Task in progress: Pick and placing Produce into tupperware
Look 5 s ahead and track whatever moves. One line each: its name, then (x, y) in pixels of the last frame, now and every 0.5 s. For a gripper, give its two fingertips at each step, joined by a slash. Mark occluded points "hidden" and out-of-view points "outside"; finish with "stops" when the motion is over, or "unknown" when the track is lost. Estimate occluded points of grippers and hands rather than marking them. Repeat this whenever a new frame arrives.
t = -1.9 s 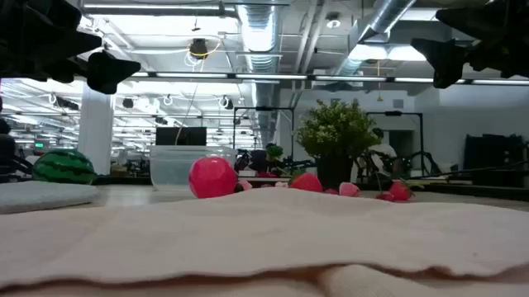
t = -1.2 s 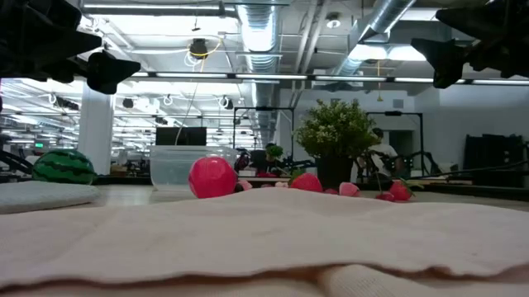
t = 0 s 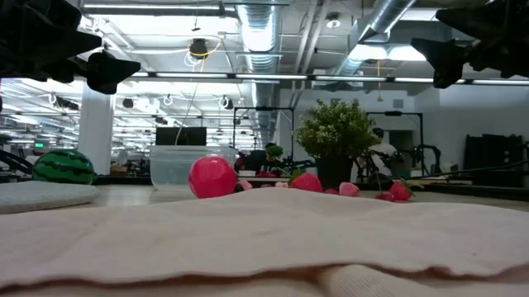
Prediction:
robot's left gripper: (139, 67)/(101, 45) (139, 65)/(101, 48) (139, 66)/(101, 45) (139, 58)/(102, 29) (143, 74)/(114, 46) (144, 76)/(118, 49) stops
robot's right gripper: (435, 18)/(411, 45) (437, 8)/(411, 44) (439, 6)/(412, 45) (439, 14)/(412, 53) (420, 50)/(404, 80) (387, 75)/(380, 98) (385, 137)/(381, 152) (393, 174)/(386, 182) (381, 178)/(375, 184) (380, 178)/(375, 182) (371, 173)/(371, 173)

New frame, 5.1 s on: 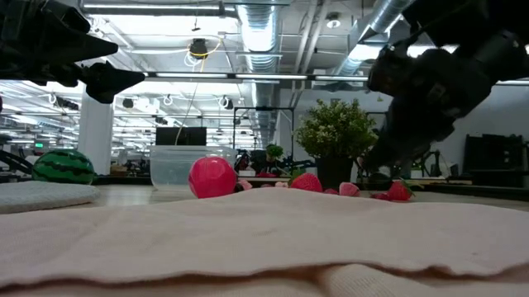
red cherries with stem: (380, 197) (380, 197) (380, 197) (380, 197) (380, 197) (371, 189) (325, 150) (279, 109) hidden hidden hidden
robot's right gripper: (367, 167)/(366, 167) (370, 169)/(368, 173) (367, 168)/(366, 176) (352, 199)/(353, 202) (364, 202)/(363, 202) (359, 198)/(359, 198) (301, 141)/(301, 141) (249, 80)/(249, 81) (224, 91)/(224, 92) (204, 123)/(208, 126) (232, 95)/(236, 101)

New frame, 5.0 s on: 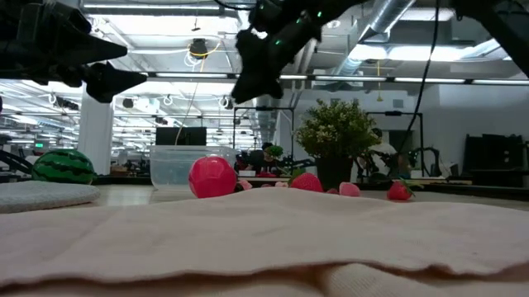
large red strawberry: (306, 184) (306, 184) (306, 184) (306, 184) (306, 184) (306, 184) (306, 184) (300, 181) (295, 179) (251, 127) (236, 97)
robot's right gripper: (232, 95)/(236, 101) (279, 61)/(277, 70) (318, 72)/(317, 80) (297, 142)/(299, 147) (291, 153)/(296, 158) (282, 149)/(287, 156) (280, 170)/(290, 178) (285, 178)/(286, 179) (274, 168)/(274, 168) (236, 113)/(236, 114) (226, 83)/(226, 83)

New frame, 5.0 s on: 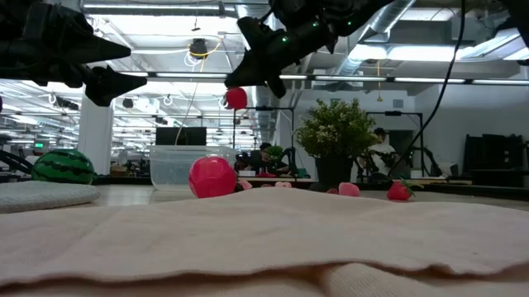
large red strawberry: (236, 97) (216, 116) (207, 130) (202, 152) (198, 170) (195, 180) stops
robot's right gripper: (226, 83)/(226, 83) (206, 98)/(206, 98) (196, 118)/(197, 119) (196, 119)/(198, 120) (197, 106)/(203, 113) (218, 31)/(220, 41) outside (313, 29)/(313, 39) (354, 95)/(351, 103) (395, 153)/(395, 156) (419, 172)/(420, 173)

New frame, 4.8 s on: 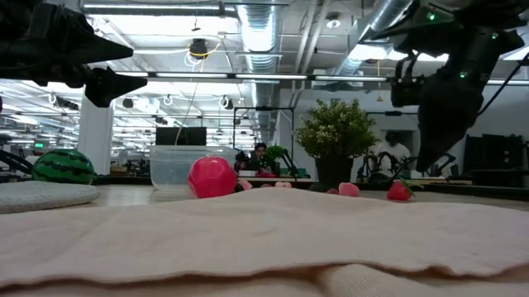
small red strawberry: (401, 191) (401, 191) (401, 191) (401, 191) (399, 190) (396, 190) (360, 160) (289, 112) (234, 127) (206, 166) (189, 180)
robot's right gripper: (420, 170)/(421, 172) (421, 175)/(422, 175) (421, 181)/(422, 181) (425, 194)/(427, 194) (421, 200)/(421, 199) (416, 194)/(416, 194) (385, 177)/(385, 177) (304, 99)/(304, 99) (232, 112)/(232, 112) (218, 115)/(220, 116) (230, 57)/(231, 61)

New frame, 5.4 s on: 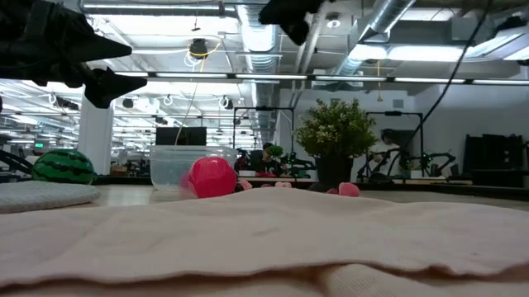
robot's left gripper: (147, 83)/(132, 55) (144, 87)/(124, 55) (147, 111)/(143, 83) (145, 122)/(146, 96) (144, 115)/(132, 83) (144, 116)/(134, 87) (141, 120)/(123, 95) (134, 119)/(126, 99) (123, 137)/(117, 110) (108, 122)/(101, 100) (97, 127)/(97, 111)
robot's right gripper: (263, 16)/(262, 21) outside outside outside outside (427, 20)/(421, 25) (431, 49)/(425, 53) (432, 59)/(427, 62) stops

